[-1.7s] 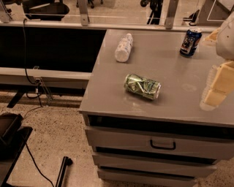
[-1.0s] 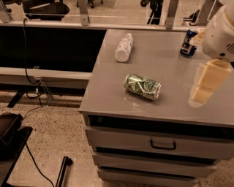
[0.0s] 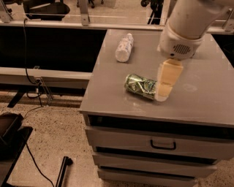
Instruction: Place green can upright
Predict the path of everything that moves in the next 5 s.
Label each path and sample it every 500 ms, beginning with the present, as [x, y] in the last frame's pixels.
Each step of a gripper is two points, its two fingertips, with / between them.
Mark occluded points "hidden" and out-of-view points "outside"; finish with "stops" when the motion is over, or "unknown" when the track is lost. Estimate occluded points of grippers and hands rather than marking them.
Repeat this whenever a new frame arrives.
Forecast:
green can: [143, 87] [143, 87] [143, 87] [143, 87] [143, 87] [143, 87] [144, 88] [144, 88] [143, 80] [141, 71] [137, 68]
robot gripper: [160, 99]/[159, 49] [155, 99]/[156, 52] [149, 98]/[153, 55] [142, 99]/[149, 59] [134, 102]/[141, 64] [127, 103]/[135, 68] [128, 99]/[133, 74] [129, 96]/[133, 78] [128, 87]/[132, 70] [126, 76]/[130, 60] [123, 72]/[128, 57]

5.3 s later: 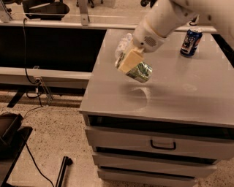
green can: [134, 68] [135, 67] [142, 64] [140, 63] [140, 64] [137, 69] [136, 73] [147, 74] [158, 75] [165, 80] [162, 84]
robot gripper: [121, 70]/[125, 55] [127, 67]/[132, 51] [140, 61]/[144, 49] [139, 59]/[143, 48] [139, 60]/[142, 49] [137, 65]/[140, 54] [136, 70]/[139, 58] [148, 71]/[150, 59] [159, 73]/[161, 59] [170, 82]/[164, 60] [177, 90]/[161, 55]

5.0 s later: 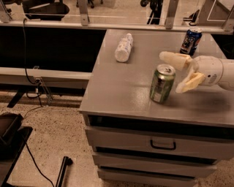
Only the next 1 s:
robot gripper: [177, 90]/[161, 55] [181, 89]/[167, 50] [188, 83]/[178, 41]

